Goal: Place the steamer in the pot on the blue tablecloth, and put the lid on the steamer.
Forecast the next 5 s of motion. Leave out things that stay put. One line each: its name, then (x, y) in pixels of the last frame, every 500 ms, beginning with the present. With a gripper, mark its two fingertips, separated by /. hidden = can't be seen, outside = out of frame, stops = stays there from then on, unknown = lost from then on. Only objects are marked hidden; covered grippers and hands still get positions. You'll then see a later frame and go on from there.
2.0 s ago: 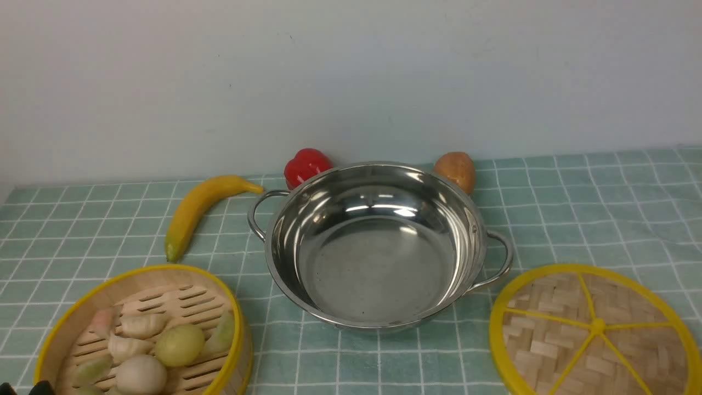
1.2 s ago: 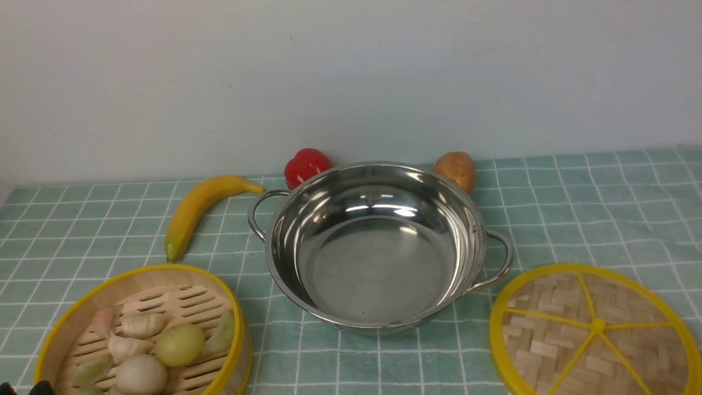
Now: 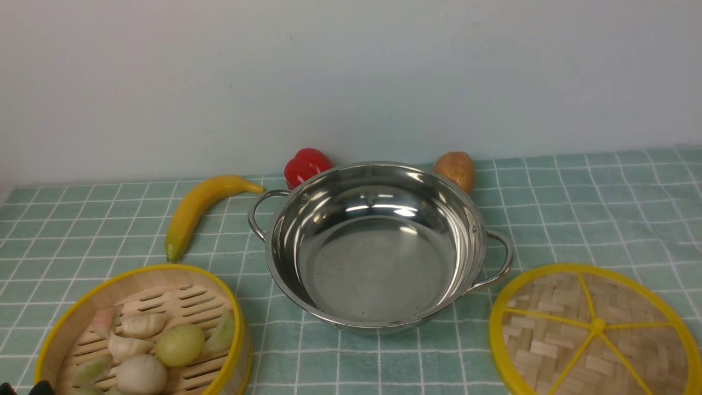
robot's left gripper: (15, 391)/(47, 391) (15, 391)/(47, 391) outside outside outside outside (96, 382)/outside (96, 393)/outside outside (181, 385)/outside (196, 382)/outside

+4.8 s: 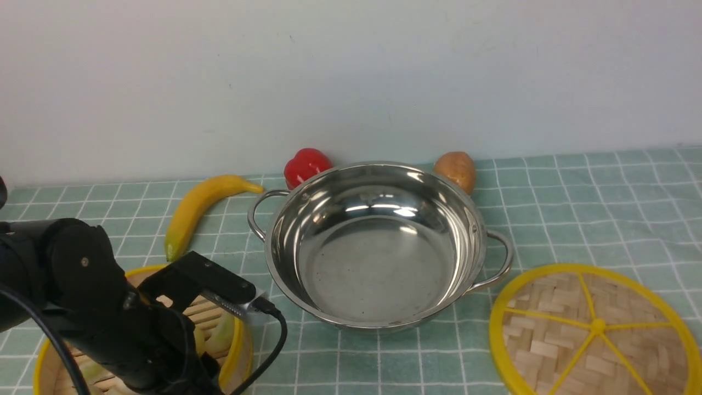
bamboo steamer basket with food: (144, 349) (144, 349) (140, 348) (153, 284) (170, 205) (221, 165) (323, 187) (381, 205) (383, 230) (387, 233) (381, 241)
robot's left gripper: (190, 378)/outside (199, 392)/outside outside outside (154, 270)/(157, 273) (283, 225)/(284, 229) (372, 252)/(372, 257) (378, 269)/(378, 273) (386, 289)/(386, 292) (391, 290)/(391, 293) (387, 300)/(387, 303)

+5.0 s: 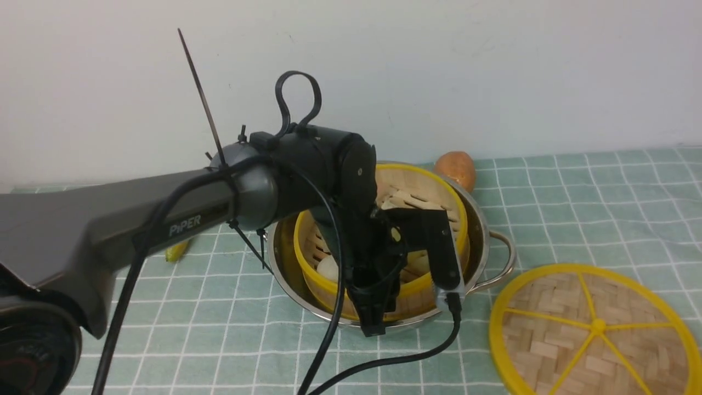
robot's left gripper: (387, 300)/(387, 303) (386, 295)/(387, 303) (377, 262)/(382, 306) (356, 168)/(370, 222) (343, 79)/(385, 133) (252, 103)/(300, 150) outside/(59, 298) outside/(73, 384) outside stops

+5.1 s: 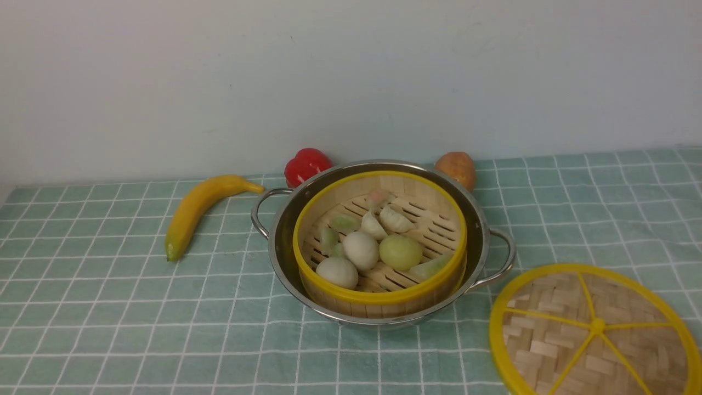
woven lid with yellow rim: (597, 340) (597, 340) (597, 340) (597, 340) (597, 340) (597, 340) (597, 340) (597, 340) (597, 340) (597, 340) (609, 296)
robot's right gripper: outside outside outside outside outside (666, 333)/(689, 325) (602, 311)/(622, 300) (586, 330)/(605, 320) (594, 335)/(613, 325) (601, 334)/(613, 328) (621, 276)/(633, 269)

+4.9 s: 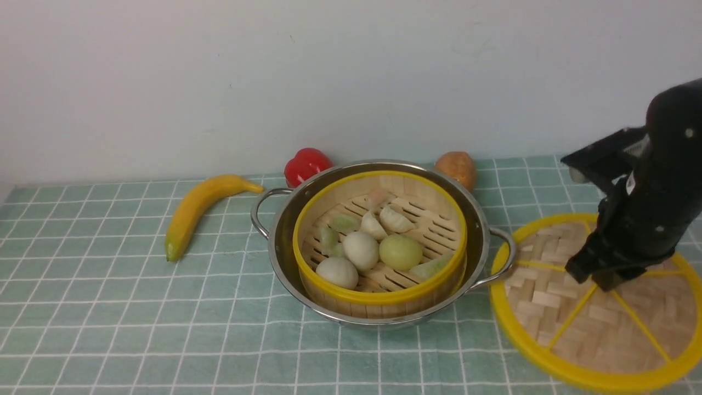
woven lid with yellow rim: (601, 301) (641, 278) (523, 214) (422, 172) (394, 215) (388, 225) (383, 221) (379, 217) (378, 221) (380, 229) (379, 231)
robot's right gripper: (605, 285)/(617, 279) (649, 259)/(662, 252) (557, 157)/(569, 150) (421, 151)/(430, 143) (399, 198)/(407, 190) (395, 208)/(402, 199) (386, 199)/(392, 190) (383, 196)/(390, 187) (382, 198)/(388, 189) (382, 209)/(388, 201) (379, 205)/(385, 196)

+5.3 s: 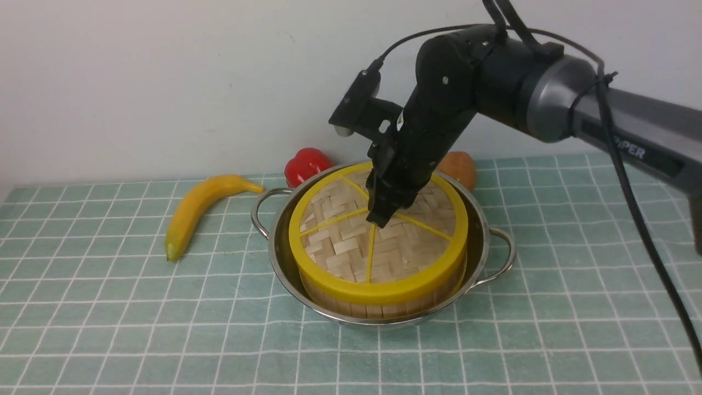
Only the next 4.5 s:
robot's right gripper: (377, 211)/(383, 202) (377, 209)/(383, 200) (377, 209)/(382, 200) (372, 205)/(383, 186) (386, 75)/(387, 74) (396, 65)/(397, 64) (581, 76)/(588, 73) outside outside outside

